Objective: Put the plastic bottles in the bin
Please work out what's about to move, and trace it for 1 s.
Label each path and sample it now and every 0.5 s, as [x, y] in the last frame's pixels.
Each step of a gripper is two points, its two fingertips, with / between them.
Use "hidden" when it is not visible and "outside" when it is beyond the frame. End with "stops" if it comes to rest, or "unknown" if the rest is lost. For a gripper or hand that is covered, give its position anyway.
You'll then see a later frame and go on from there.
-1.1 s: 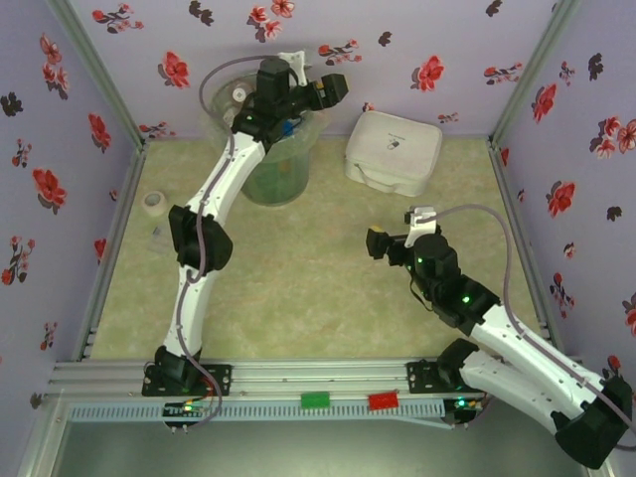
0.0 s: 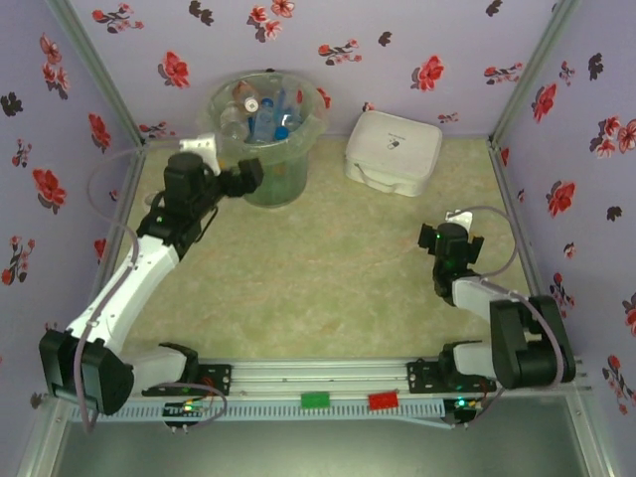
robot's left gripper: [222, 163]/[256, 159] [178, 231]/[215, 226] [178, 234]/[212, 232]

